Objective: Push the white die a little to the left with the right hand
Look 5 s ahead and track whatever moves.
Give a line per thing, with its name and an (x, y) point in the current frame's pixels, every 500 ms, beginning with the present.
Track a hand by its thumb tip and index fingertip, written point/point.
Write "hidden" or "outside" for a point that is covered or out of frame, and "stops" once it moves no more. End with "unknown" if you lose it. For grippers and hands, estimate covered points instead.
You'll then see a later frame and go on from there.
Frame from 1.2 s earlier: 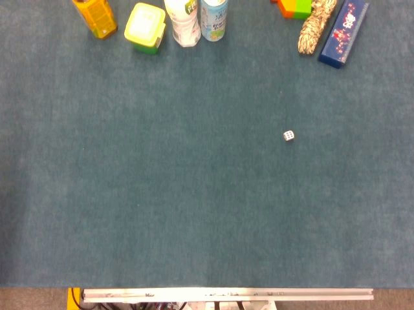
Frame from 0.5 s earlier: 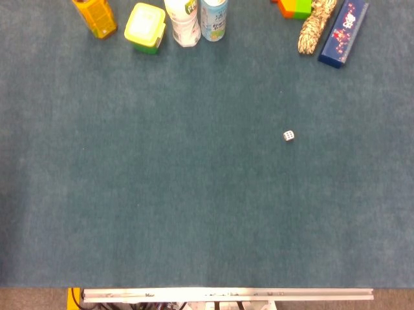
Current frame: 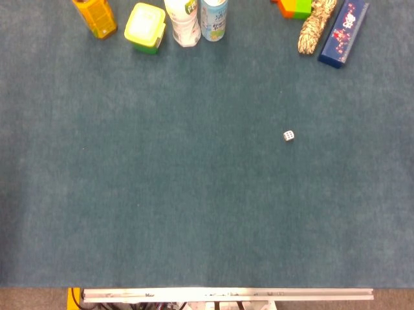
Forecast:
white die: (289, 136) (289, 136) (289, 136) (289, 136) (286, 136) (270, 141) (269, 143) (270, 145) (268, 148) (265, 152) (265, 152)
right robot hand: outside (386, 147)/(362, 110) (343, 154)/(317, 123) (320, 160)/(294, 134) (316, 158)/(292, 132) (299, 163)/(271, 137) (299, 162)/(271, 137) (302, 162)/(275, 137) (297, 169)/(269, 143) (296, 175)/(267, 149) (359, 144)/(337, 104)

